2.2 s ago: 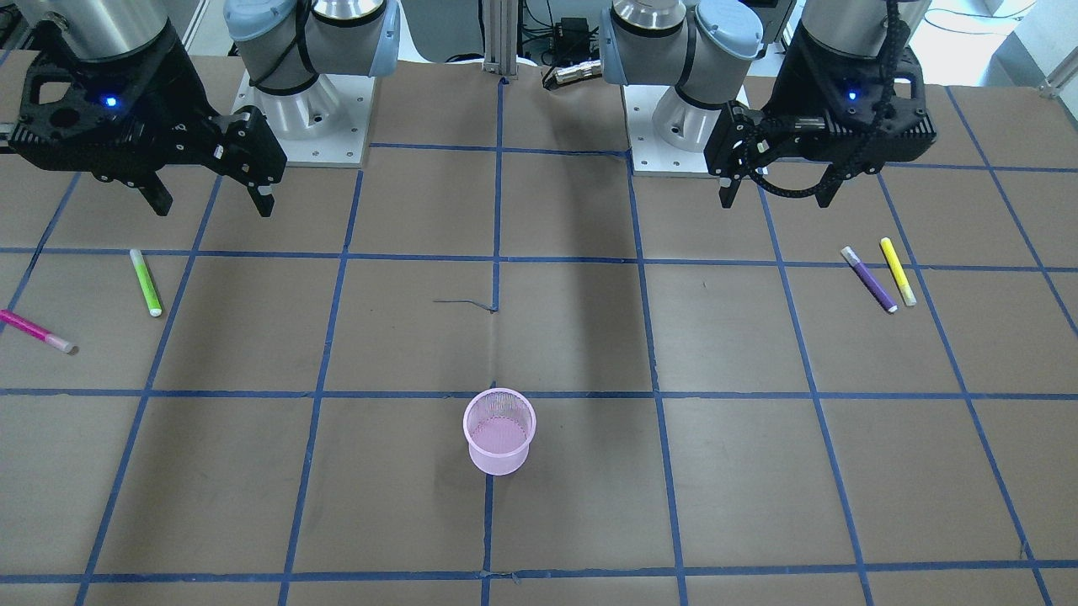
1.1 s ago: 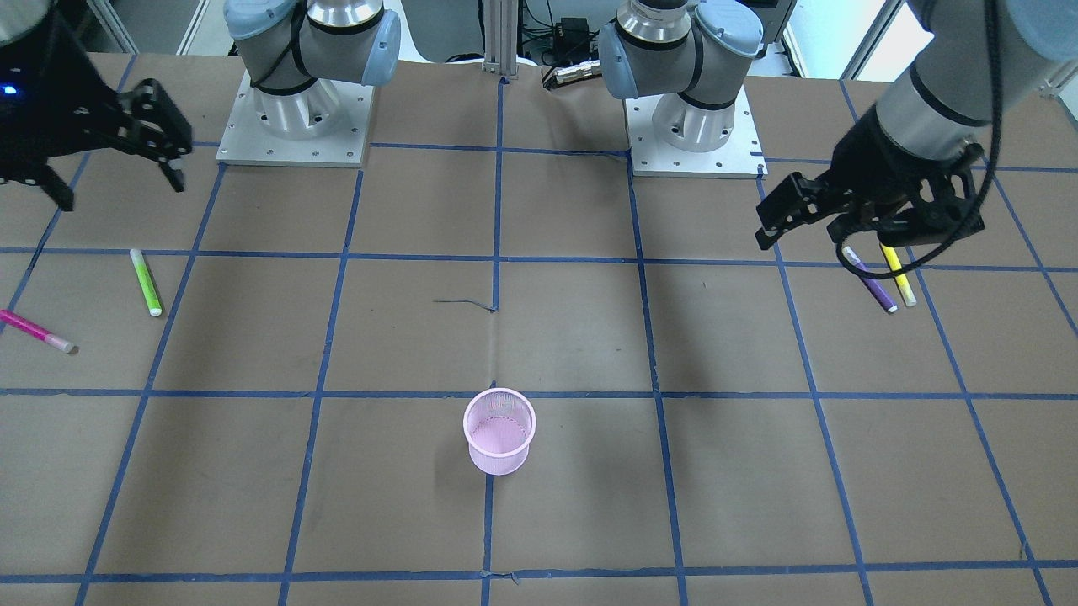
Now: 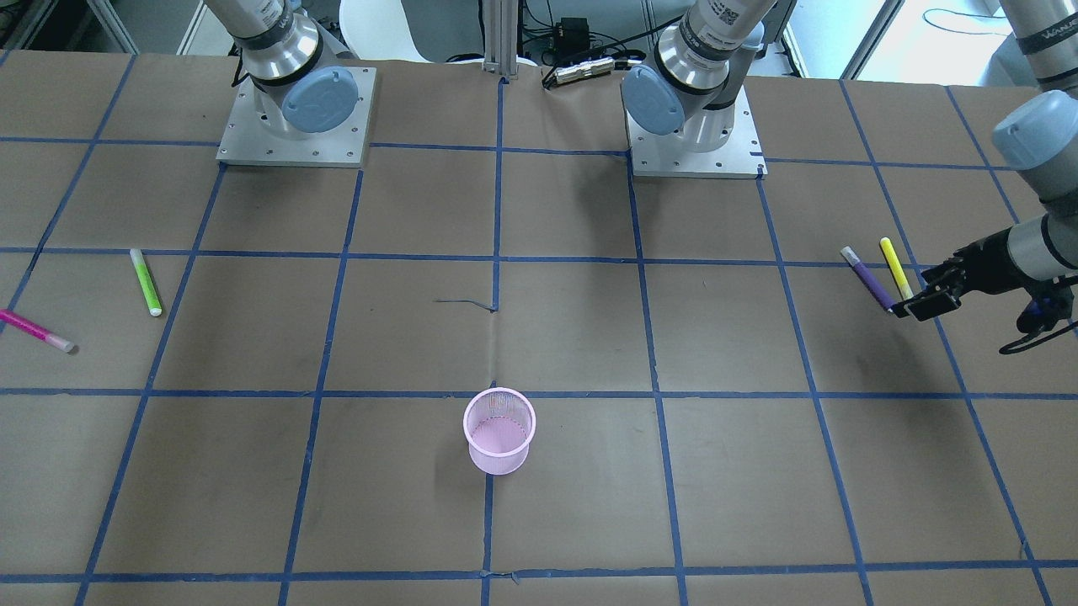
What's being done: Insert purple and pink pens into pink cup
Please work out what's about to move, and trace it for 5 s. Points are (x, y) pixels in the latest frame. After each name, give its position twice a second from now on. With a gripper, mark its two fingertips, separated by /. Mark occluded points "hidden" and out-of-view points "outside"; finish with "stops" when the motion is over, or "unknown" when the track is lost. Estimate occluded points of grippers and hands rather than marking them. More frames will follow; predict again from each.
pink pen: (35, 330) (35, 330) (35, 330) (35, 330) (35, 330) (35, 330) (35, 330) (26, 324) (17, 318) (27, 299) (89, 295)
robot's left gripper: (921, 280)/(893, 311) (904, 295)/(878, 322) (899, 302)/(874, 326) (897, 300)/(875, 321) (891, 297)/(872, 314) (888, 298)/(870, 314) (885, 302)/(872, 312) (880, 304)/(874, 309) (884, 301)/(879, 306) (891, 301)/(885, 305) (909, 299)/(903, 303)
robot's right gripper: outside outside outside (7, 295)/outside (21, 296)/outside (25, 300)/(2, 346) (25, 317)/(16, 334) (20, 318)/(15, 329) outside outside (38, 244)/(25, 257)

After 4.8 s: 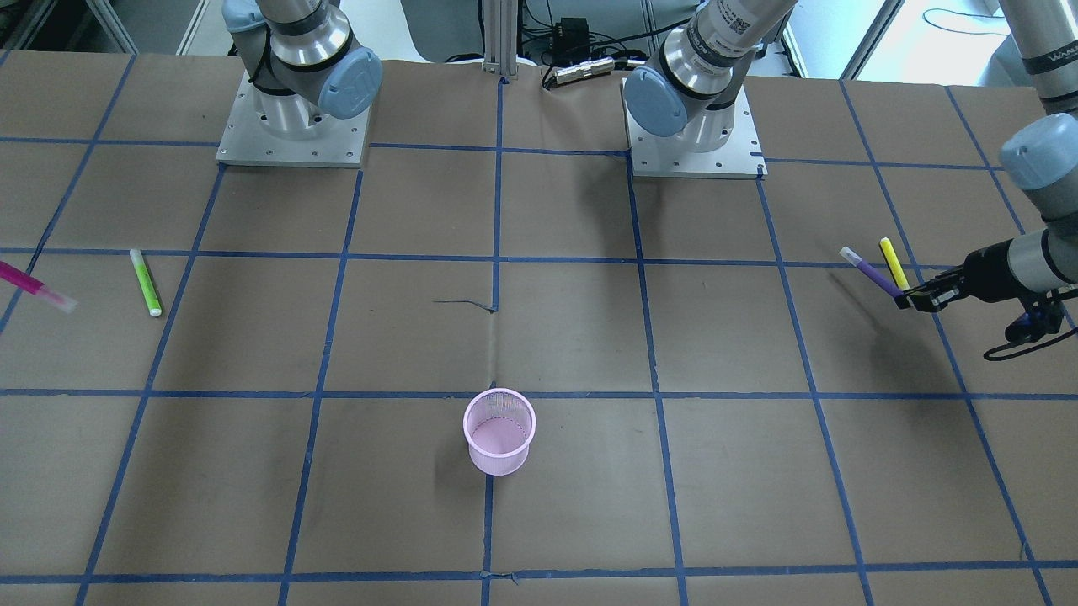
pink pen: (34, 286) (193, 313) (353, 340) (429, 364) (483, 387) (494, 417) stops
purple pen: (873, 274) (881, 279) (889, 284) (888, 290) (883, 297) (864, 306) (810, 321) (745, 338) (682, 356) (628, 377) (574, 398)
robot's left gripper: (901, 299)/(895, 303) (923, 302)/(916, 306) (926, 308)/(919, 312) (924, 323)/(916, 326) (918, 328)/(910, 330) (897, 334)/(889, 336) (878, 327)/(868, 329) (810, 347)/(797, 348) (683, 374)/(668, 375) (576, 393)/(560, 393) (543, 414)/(528, 413)
robot's right gripper: outside (147, 237)/(131, 247) (336, 290)/(321, 298) (468, 341)/(456, 348) (482, 354)/(470, 361) (488, 361)/(468, 375) (485, 355)/(423, 396) (358, 292)/(271, 323) (290, 236)/(191, 247) (306, 232)/(213, 233) (310, 237)/(217, 238)

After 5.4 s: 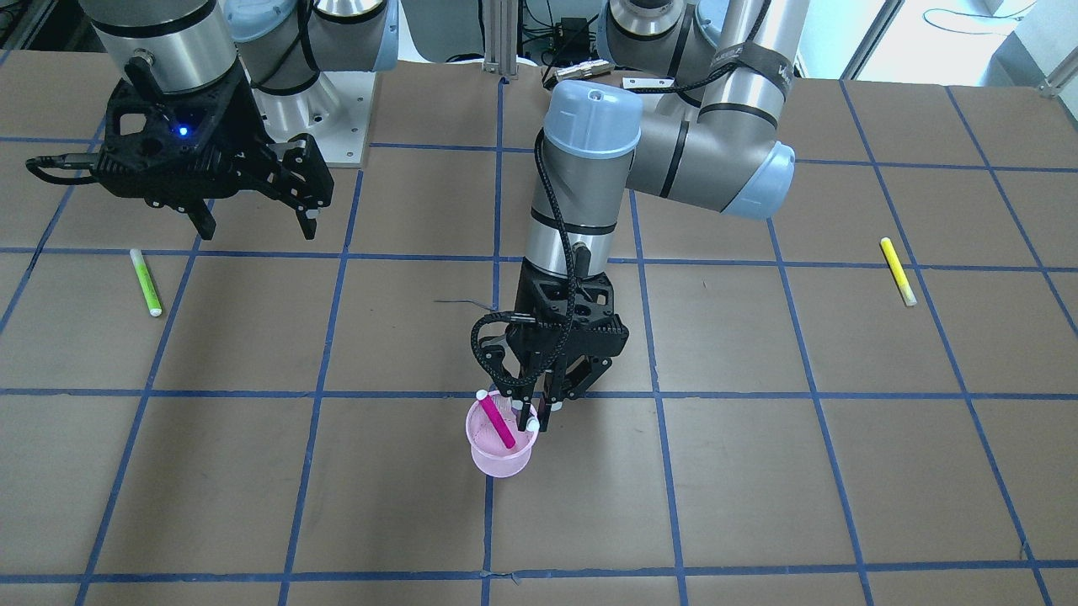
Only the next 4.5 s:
purple pen: (532, 414) (529, 418) (525, 423) (518, 431) (511, 438) stops
robot's left gripper: (538, 427)/(522, 427) (533, 435)/(518, 434) (530, 435)/(516, 435) (527, 438)/(513, 438) (536, 438)/(502, 437) (569, 432)/(509, 432) (690, 370)/(614, 373) (771, 266)/(689, 262) (783, 229)/(697, 222) (793, 213)/(706, 202)

